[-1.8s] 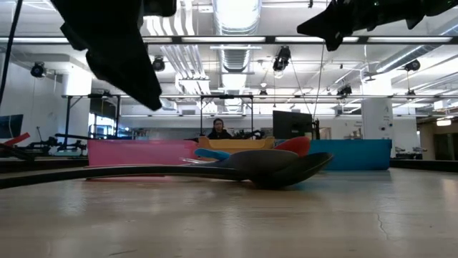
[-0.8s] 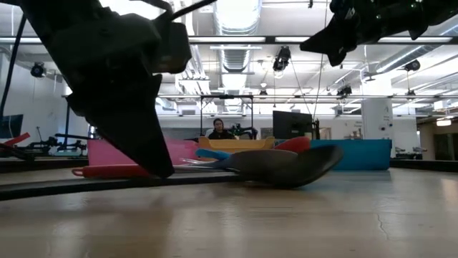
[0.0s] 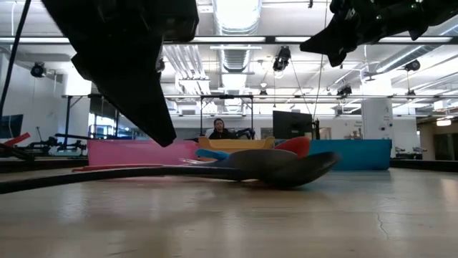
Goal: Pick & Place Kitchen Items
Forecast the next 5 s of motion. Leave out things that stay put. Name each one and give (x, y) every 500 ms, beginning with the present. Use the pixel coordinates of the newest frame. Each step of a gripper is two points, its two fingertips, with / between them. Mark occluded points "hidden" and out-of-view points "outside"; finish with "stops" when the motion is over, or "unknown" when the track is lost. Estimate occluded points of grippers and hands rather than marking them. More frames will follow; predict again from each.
black serving spoon: (182, 173) (184, 173) (184, 174) (183, 175) (182, 175) (179, 173) (178, 172) (179, 172) (200, 138) (206, 62) (155, 16)
robot's left gripper: (166, 139)/(167, 135) (167, 137)/(174, 130) (165, 154)/(171, 148) (149, 177)/(153, 174) (144, 173)/(139, 178) (162, 144)/(159, 141) (150, 153)/(150, 150) (133, 187)/(130, 193) (126, 192)/(117, 198) (133, 75)/(118, 69) (155, 7)/(154, 7)

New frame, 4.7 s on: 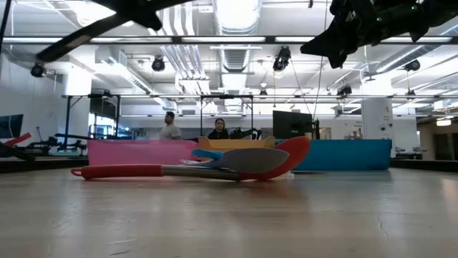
black serving spoon: (161, 4) (151, 24) (138, 52) (124, 85) (110, 119) (109, 131) (117, 144) stops
robot's left gripper: (158, 26)/(151, 23) (148, 20)/(149, 21) (129, 56)/(129, 58) (114, 94)/(114, 96) (109, 121)/(108, 123) (107, 140)/(107, 142) (108, 134)/(109, 140) (112, 124)/(115, 128) (140, 91)/(143, 82) (162, 71)/(156, 55) (157, 99)/(150, 89)
robot's right gripper: (301, 50)/(301, 50) (301, 50)/(301, 50) (301, 51)/(301, 51) (301, 51)/(301, 51) (301, 50)/(301, 50) (301, 50)/(301, 50) (301, 52)/(301, 52) (301, 53)/(301, 53) (301, 53)/(301, 53) (301, 56)/(301, 56) (303, 40)/(303, 40)

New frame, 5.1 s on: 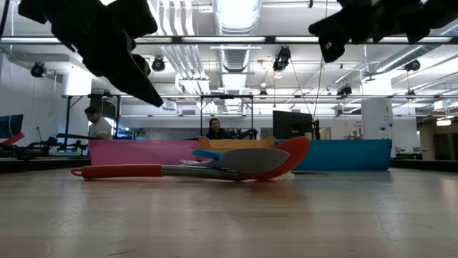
blue spatula with clear handle: (239, 162) (239, 162) (239, 162) (239, 162) (239, 162) (241, 160) (244, 150) (246, 129) (246, 105) (232, 71) (228, 77)
robot's left gripper: (160, 102)/(153, 94) (177, 127)/(168, 137) (205, 131)/(197, 149) (207, 135)/(201, 155) (208, 147)/(202, 162) (205, 157)/(205, 157) (203, 148)/(203, 148) (208, 106)/(208, 106) (212, 96)/(212, 96) (198, 50)/(198, 50) (204, 69)/(204, 69)
robot's right gripper: (309, 31)/(309, 31) outside outside outside stops

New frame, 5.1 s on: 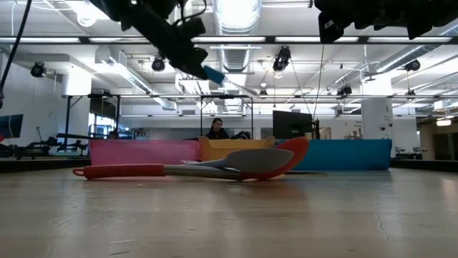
blue spatula with clear handle: (228, 81) (234, 111) (232, 136) (232, 147) (233, 149) hidden hidden hidden hidden hidden hidden
robot's left gripper: (204, 76)/(204, 76) (209, 104)/(209, 104) (211, 138)/(211, 138) (208, 146)/(209, 146) (206, 145)/(209, 147) (227, 128)/(230, 128) (247, 123)/(248, 122) (250, 147)/(251, 147) (251, 142)/(252, 142) (246, 110)/(248, 110) (233, 45)/(232, 42)

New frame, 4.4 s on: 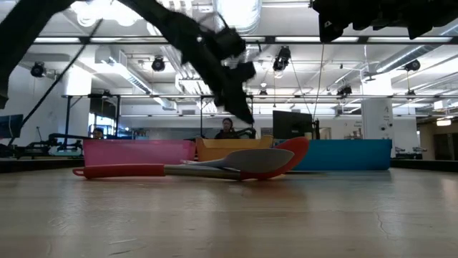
gray silicone spoon: (244, 161) (244, 161) (244, 161) (244, 161) (244, 161) (243, 161) (242, 161) (238, 146) (231, 107) (223, 68) (196, 85)
robot's left gripper: (248, 125)/(249, 125) (238, 56)/(238, 54) (197, 53)/(193, 51) (187, 96)/(181, 96) (199, 129)/(188, 133) (198, 148)/(191, 151) (201, 160)/(193, 165) (211, 172)/(205, 177) (208, 150)/(205, 151) (200, 83)/(198, 84) (181, 61)/(181, 62)

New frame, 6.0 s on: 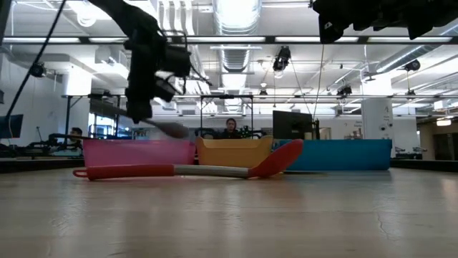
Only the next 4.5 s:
gray silicone spoon: (140, 119) (132, 135) (128, 144) stops
robot's left gripper: (136, 115)/(136, 117) (129, 138)/(129, 140) (130, 127)/(129, 135) (142, 109)/(146, 109) (177, 57)/(178, 50) (173, 48)/(174, 43) (167, 40)/(168, 33) (166, 43)/(168, 36) stops
robot's right gripper: (314, 6)/(314, 6) (314, 7)/(314, 7) (314, 7)/(314, 7) (314, 7)/(314, 7) (310, 10)/(310, 10) (270, 45)/(270, 45) (234, 98)/(235, 101) (225, 144)/(228, 145) (221, 162)/(224, 162) (223, 171)/(224, 170)

